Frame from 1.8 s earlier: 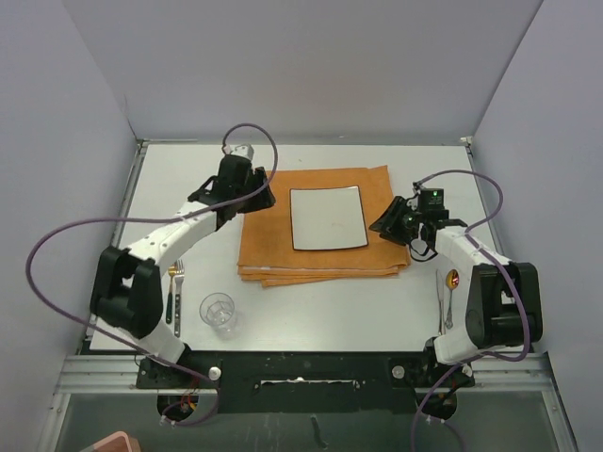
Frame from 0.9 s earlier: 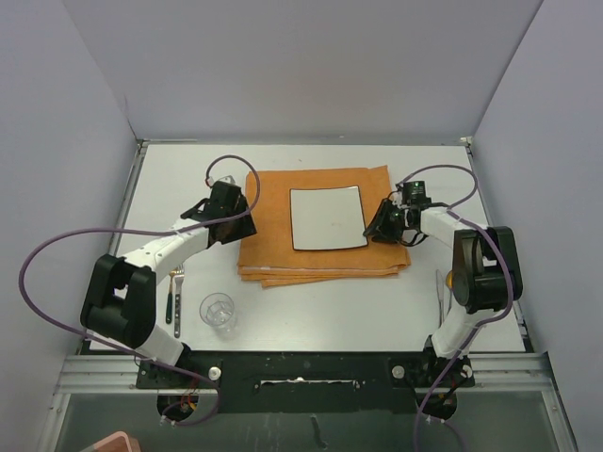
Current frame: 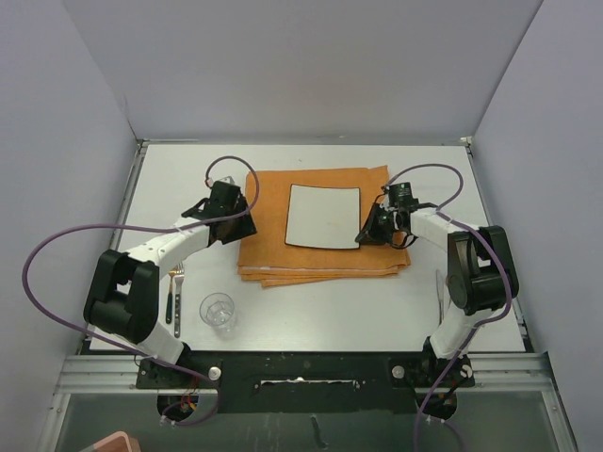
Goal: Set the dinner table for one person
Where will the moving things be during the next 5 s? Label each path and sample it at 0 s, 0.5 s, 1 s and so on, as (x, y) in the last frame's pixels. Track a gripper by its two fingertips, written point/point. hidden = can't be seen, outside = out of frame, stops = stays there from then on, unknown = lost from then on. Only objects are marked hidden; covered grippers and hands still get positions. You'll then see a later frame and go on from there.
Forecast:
robot's left gripper: (240, 236)/(254, 231) (261, 223)/(274, 218) (283, 229)/(293, 224) (284, 236)/(290, 232) (286, 237)/(287, 236) (284, 239)/(286, 238) (284, 245)/(285, 244) (290, 249)/(292, 248) (290, 254)/(298, 250) (290, 256)/(300, 254) (292, 257)/(296, 256)
robot's right gripper: (357, 240)/(360, 242) (358, 242)/(363, 244) (358, 242)/(364, 244) (356, 240)/(361, 242) (357, 241)/(359, 242) (356, 241)/(358, 243) (356, 245)/(358, 246) (361, 244)/(363, 245) (360, 243)/(363, 245) (351, 228)/(363, 232) (382, 222)/(384, 223)

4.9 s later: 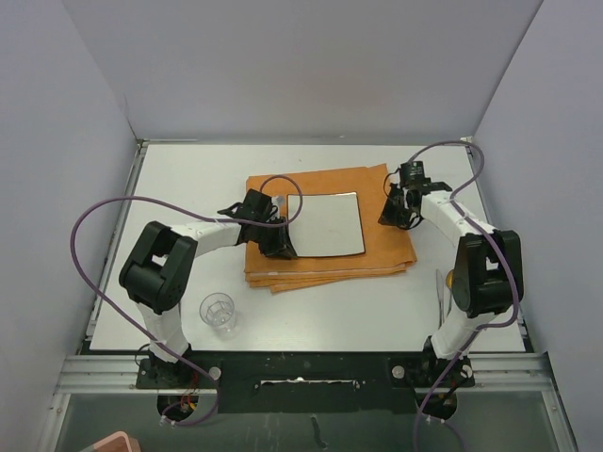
square white plate: (326, 225) (327, 224) (327, 223) (329, 223) (330, 225) (330, 225) (330, 225) (334, 223) (338, 221) (332, 223) (325, 223)
robot's left gripper: (291, 257)/(296, 256) (292, 255)/(296, 254) (293, 252)/(297, 251) (297, 254)/(301, 253) (296, 259)/(304, 257) (287, 237)/(301, 235) (247, 225)/(263, 221) (268, 233)/(272, 232) (268, 232)/(271, 230) (260, 237)/(263, 236) (253, 236)/(257, 235)
robot's right gripper: (379, 222)/(382, 223) (382, 237)/(385, 238) (381, 237)/(384, 238) (381, 237)/(383, 238) (380, 237)/(383, 238) (379, 231)/(381, 232) (382, 185)/(385, 185) (369, 188)/(371, 187) (365, 194)/(367, 194) stops

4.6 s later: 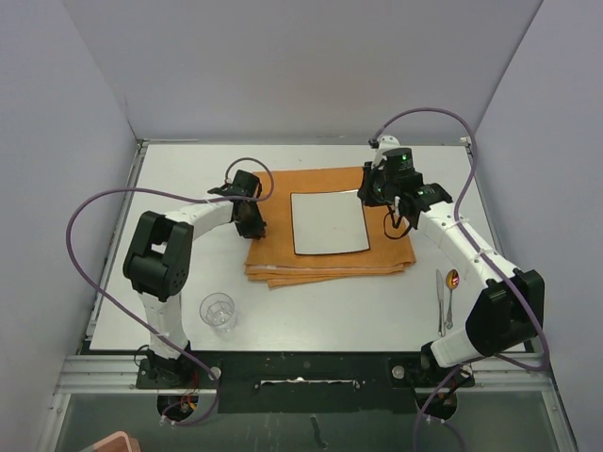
clear drinking glass: (219, 312) (219, 312) (219, 312) (219, 312) (219, 312) (219, 312) (219, 312) (219, 312) (220, 315) (238, 300) (292, 222)
robot's left gripper: (259, 237)/(262, 236) (250, 234)/(259, 232) (252, 205)/(267, 207) (195, 263)/(214, 256) (157, 261)/(179, 248) (99, 213)/(137, 198) (80, 195)/(123, 182) (85, 196)/(129, 187) (90, 195)/(134, 187) (95, 195)/(139, 187) (107, 194)/(149, 188)
robot's right gripper: (359, 193)/(362, 193) (359, 197)/(364, 197) (359, 197)/(367, 197) (346, 197)/(355, 196) (279, 266)/(287, 256) (261, 298)/(269, 285) (237, 297)/(246, 285) (229, 300)/(237, 288) (225, 306)/(233, 294) (231, 309)/(232, 306) (248, 263)/(250, 261)

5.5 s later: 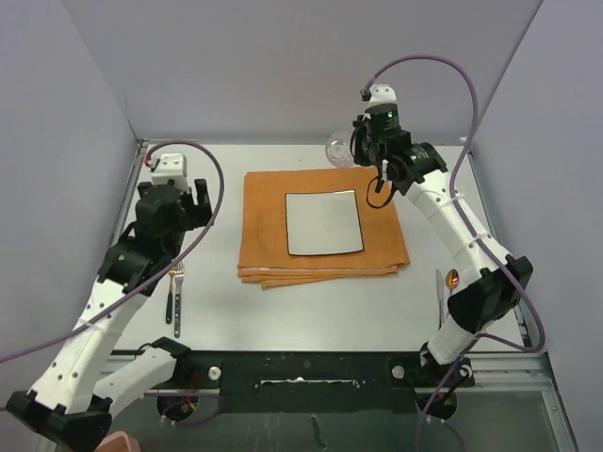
clear drinking glass: (343, 150) (364, 163) (368, 159) (371, 162) (374, 166) (376, 169) (375, 171) (374, 174) (373, 173) (372, 169) (371, 165)
robot's left gripper: (172, 201)/(205, 200) (190, 217)/(220, 216) (193, 216)/(223, 215) (194, 216)/(224, 215) (196, 218)/(225, 218) stops
robot's right gripper: (356, 149)/(360, 149) (378, 164)/(381, 165) (385, 161)/(388, 161) (388, 163)/(392, 164) (390, 167)/(393, 167) (388, 172)/(391, 172) (384, 176)/(387, 177) (387, 174)/(390, 175) (387, 170)/(390, 171) (386, 169)/(389, 169) (385, 162)/(388, 163)

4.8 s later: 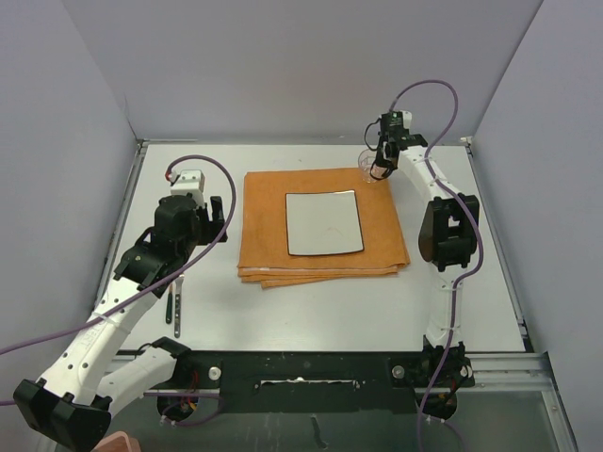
robot's left gripper: (193, 221)/(223, 220) (194, 221)/(224, 220) (194, 221)/(224, 220) (195, 221)/(225, 221) (196, 223)/(226, 223) (196, 226)/(226, 227) (195, 244)/(223, 238) (173, 278)/(194, 259) (174, 310)/(192, 288) (167, 289)/(189, 271) (166, 300)/(185, 281)
robot's right gripper: (385, 164)/(388, 165) (384, 163)/(387, 164) (384, 168)/(386, 168) (375, 174)/(391, 176) (372, 169)/(391, 171) (375, 147)/(395, 150) (405, 107)/(431, 114) (395, 142)/(419, 148) (383, 150)/(406, 155) (366, 159)/(389, 161) (360, 158)/(382, 161)

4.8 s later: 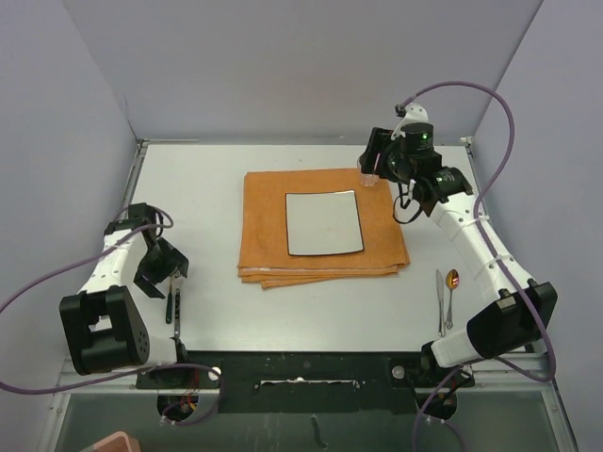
silver fork with dark handle: (178, 299) (178, 299) (181, 299) (182, 301) (197, 282) (207, 232) (237, 214) (264, 209) (273, 206) (275, 208) (277, 209)
gold fork with green handle: (171, 290) (171, 290) (171, 290) (137, 307) stops
robot's left gripper: (163, 296)/(184, 277) (170, 308)/(189, 289) (178, 314)/(193, 299) (192, 312)/(194, 310) (204, 294)/(207, 292) (211, 243)/(214, 242) (239, 217)/(242, 216) (266, 221)/(269, 220) (273, 217)/(276, 217) (275, 220)/(278, 220) (277, 222)/(280, 222)
robot's right gripper: (362, 159)/(384, 161) (358, 157)/(380, 159) (359, 157)/(381, 159) (359, 157)/(381, 159) (359, 156)/(381, 158) (359, 161)/(380, 163) (364, 158)/(386, 160) (375, 155)/(398, 158) (379, 158)/(402, 160) stops

